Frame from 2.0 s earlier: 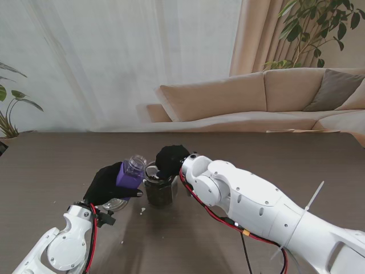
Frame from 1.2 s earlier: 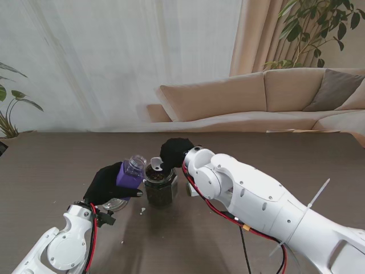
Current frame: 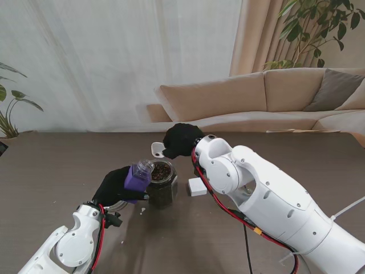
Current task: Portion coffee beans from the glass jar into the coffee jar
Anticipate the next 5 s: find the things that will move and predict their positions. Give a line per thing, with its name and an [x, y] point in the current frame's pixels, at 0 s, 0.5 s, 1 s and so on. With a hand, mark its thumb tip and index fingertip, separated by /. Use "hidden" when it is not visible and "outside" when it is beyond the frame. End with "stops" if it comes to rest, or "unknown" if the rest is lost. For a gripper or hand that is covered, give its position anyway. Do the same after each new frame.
small clear jar with purple sleeve: [137, 180] [139, 176] [138, 174] [137, 174] [137, 174] [137, 174] [137, 174] [136, 174] [137, 174] stops
white plastic scoop: [174, 150] [169, 151] [164, 153] [161, 152] [161, 153] [161, 153] [174, 149] [196, 157] [210, 186] [210, 208] [208, 212]
left hand: [148, 197]/[137, 169] [149, 193]/[138, 165] [148, 191]/[137, 163] stops
right hand: [163, 153]/[164, 145] [158, 156]/[159, 148] [153, 160]/[152, 150] [152, 160]/[149, 150] [152, 161]/[149, 151] [152, 162]/[149, 151] [162, 153]/[163, 143] [184, 159]/[186, 150] [200, 188]/[202, 178] [200, 209]/[200, 199] [198, 213]/[197, 203]

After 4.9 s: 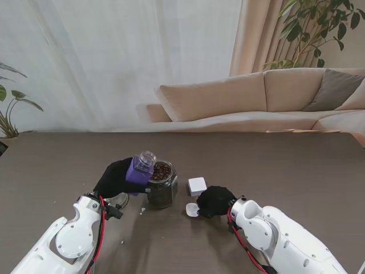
right hand: [198, 212]/[198, 203] [197, 213]/[196, 202] [199, 212]/[198, 200] [202, 207]/[201, 196] [204, 194]/[198, 178] [203, 192]/[195, 174] [202, 194]/[194, 175] stops

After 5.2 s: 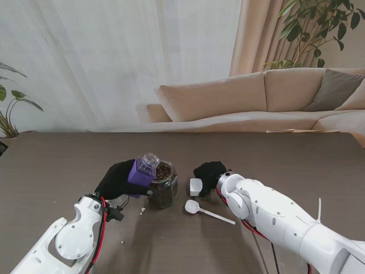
small clear jar with purple sleeve: [141, 174] [141, 174] [142, 173] [146, 171] [149, 170] [152, 169] [154, 169] [155, 170] [156, 171] stops
white square lid: [198, 187] [199, 181] [198, 167] [193, 151] [181, 141] [176, 145] [170, 149] [168, 153] [168, 156] stops
left hand: [151, 192]/[140, 163] [151, 192]/[141, 162] [152, 191]/[142, 161] [155, 190]/[145, 160] [159, 188]/[149, 158] [161, 188]/[151, 157] [163, 188]/[154, 156] [165, 189]/[155, 156] [165, 190]/[156, 157] stops
right hand: [201, 195]/[196, 176] [201, 190]/[199, 171] [198, 177]/[202, 159] [191, 161]/[198, 142] [180, 155]/[187, 132] [174, 159]/[182, 136] [169, 163]/[176, 140] [167, 167]/[174, 143] [167, 170]/[173, 145] stops

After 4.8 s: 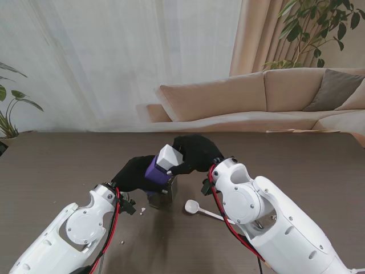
right hand: [168, 172]/[175, 147] [168, 170]/[173, 146] [168, 170]/[169, 145] [165, 171]/[167, 144] [164, 170]/[167, 144] [166, 169]/[168, 145] [166, 168]/[173, 148] [164, 165]/[178, 150] [162, 163]/[179, 151] stops

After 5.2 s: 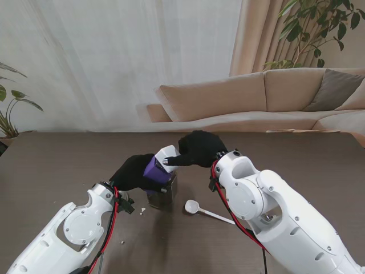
right hand: [164, 162]/[180, 151] [170, 159]/[179, 146] [180, 162]/[171, 141] [184, 167]/[168, 143] [178, 169]/[169, 148] [172, 171]/[175, 150] [169, 169]/[178, 151] [166, 166]/[181, 153] [176, 165]/[176, 146] [187, 165]/[171, 139] [176, 169]/[164, 149]

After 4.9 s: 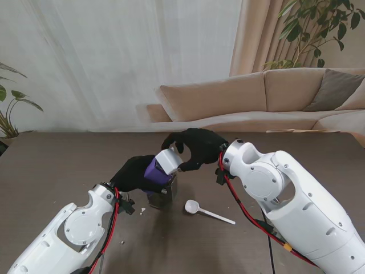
right hand: [179, 169]/[163, 148] [168, 167]/[172, 150] [167, 168]/[173, 151] [165, 167]/[175, 152] [169, 157]/[182, 148] [175, 169]/[168, 144] [169, 171]/[172, 148] [167, 173]/[169, 148] [161, 173]/[158, 151] [156, 175]/[152, 156] [161, 178]/[153, 160]

